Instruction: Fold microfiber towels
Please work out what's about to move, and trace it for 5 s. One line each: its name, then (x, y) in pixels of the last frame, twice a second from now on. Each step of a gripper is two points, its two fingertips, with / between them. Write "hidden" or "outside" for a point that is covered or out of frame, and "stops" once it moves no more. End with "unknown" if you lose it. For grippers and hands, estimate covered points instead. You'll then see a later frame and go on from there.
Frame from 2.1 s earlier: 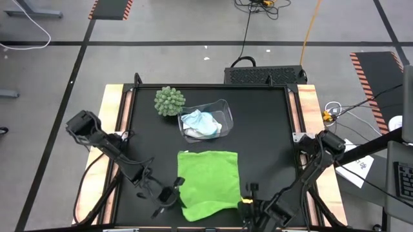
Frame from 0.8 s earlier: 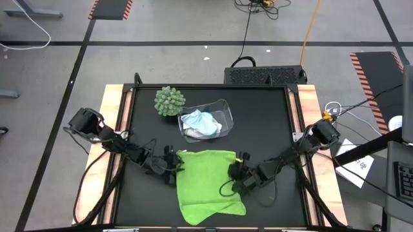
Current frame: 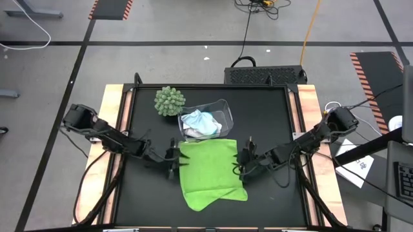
left gripper: (190, 158)/(189, 164) (177, 172)/(176, 182) (186, 185)/(184, 194) (189, 184)/(187, 191) (189, 184)/(187, 191) (187, 190)/(185, 197) (187, 199)/(185, 206) (194, 201)/(192, 206) (199, 196)/(197, 200) (201, 184)/(200, 186) (202, 178)/(200, 180)
right gripper: (233, 155)/(232, 163) (234, 160)/(232, 168) (240, 179)/(240, 187) (247, 192)/(248, 199) (242, 195)/(243, 200) (239, 198)/(240, 201) (238, 199)/(239, 201) (237, 197)/(238, 199) (236, 196)/(237, 199) (233, 189)/(234, 196) (230, 177)/(230, 189)

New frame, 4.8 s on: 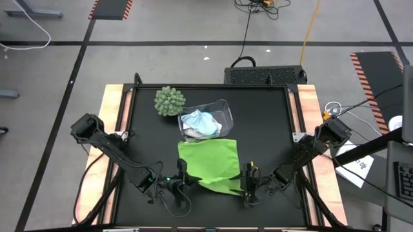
green microfiber towel: (210, 166) (210, 166) (207, 168) (205, 169) stops
left gripper: (202, 179)/(201, 180) (201, 178)/(200, 180) (198, 176)/(197, 178) (196, 176)/(195, 177) (194, 174)/(193, 176) (194, 173)/(193, 174) (195, 172)/(194, 174) (195, 172)/(194, 174) (196, 171)/(194, 173) (196, 171)/(194, 173) (189, 171)/(187, 173)
right gripper: (229, 179)/(230, 190) (231, 175)/(231, 186) (231, 175)/(231, 183) (231, 178)/(232, 182) (229, 177)/(230, 183) (228, 176)/(229, 185) (227, 177)/(229, 188) (228, 180)/(229, 189) (228, 181)/(229, 186) (227, 181)/(229, 184) (232, 173)/(233, 176)

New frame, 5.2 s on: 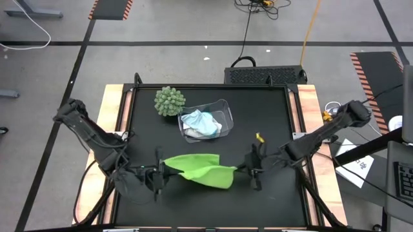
green microfiber towel: (203, 169) (195, 170) (195, 177) (194, 183) (194, 189) (195, 188) (196, 188) (197, 186) (197, 182) stops
left gripper: (184, 171)/(183, 173) (175, 162)/(172, 167) (173, 179)/(171, 183) (172, 196)/(170, 199) (173, 209)/(171, 210) (181, 202)/(179, 203) (187, 196)/(185, 198) (193, 192)/(190, 194) (198, 193)/(194, 194) (203, 189)/(200, 191) (210, 184)/(208, 185)
right gripper: (236, 168)/(236, 170) (240, 163)/(241, 166) (237, 179)/(238, 182) (235, 195)/(235, 198) (232, 207)/(233, 210) (230, 204)/(230, 206) (227, 204)/(228, 207) (224, 202)/(226, 204) (219, 186)/(221, 189) (217, 181)/(219, 183) (218, 183)/(220, 185)

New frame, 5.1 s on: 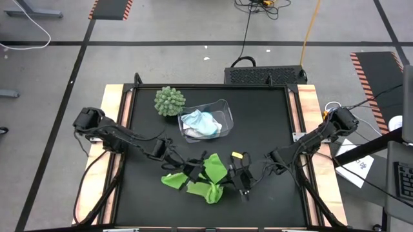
green microfiber towel: (199, 180) (200, 181) (201, 182) (201, 182) (202, 184) (206, 192) (210, 196) stops
left gripper: (212, 182)/(209, 184) (217, 184)/(213, 189) (221, 185)/(216, 194) (221, 184)/(215, 195) (221, 181)/(216, 192) (218, 173)/(214, 183) (210, 176)/(204, 185) (201, 178)/(196, 185) stops
right gripper: (218, 183)/(220, 185) (218, 182)/(220, 185) (219, 182)/(221, 184) (219, 181)/(221, 184) (220, 187)/(222, 189) (224, 202)/(228, 203) (226, 199)/(231, 203) (229, 196)/(236, 207) (230, 190)/(236, 204) (230, 182)/(235, 195) (230, 174)/(233, 186)

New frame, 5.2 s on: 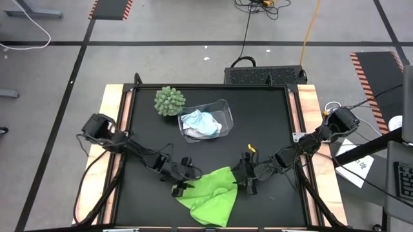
green microfiber towel: (210, 195) (206, 189) (203, 189) (201, 192) (201, 192) (200, 184) (200, 187) (199, 187) (197, 186) (200, 187) (202, 189)
left gripper: (199, 179)/(195, 188) (198, 176)/(194, 187) (195, 180)/(192, 192) (195, 182)/(194, 188) (197, 173)/(196, 179) (195, 167)/(194, 171) stops
right gripper: (230, 171)/(232, 183) (230, 171)/(233, 183) (230, 171)/(232, 184) (230, 171)/(232, 184) (226, 180)/(231, 192) (217, 185)/(223, 197) (218, 186)/(223, 198) (215, 189)/(220, 200) (215, 191)/(219, 198) (224, 192)/(225, 195) (227, 196)/(230, 200)

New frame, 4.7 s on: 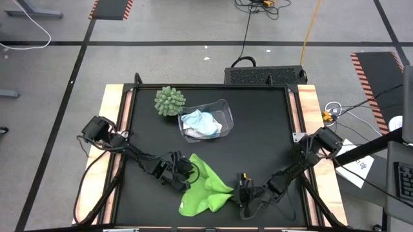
green microfiber towel: (202, 188) (201, 191) (201, 187) (201, 187) (201, 187) (201, 187) (202, 185) (206, 183) (208, 183) stops
right gripper: (229, 192)/(230, 195) (226, 198)/(230, 204) (230, 172)/(232, 189) (227, 181)/(227, 188) (223, 181)/(224, 190) (221, 179)/(221, 186) (228, 176)/(228, 179) (241, 174)/(241, 177) (247, 176)/(247, 181) (252, 177)/(251, 184) (247, 182)/(248, 191)

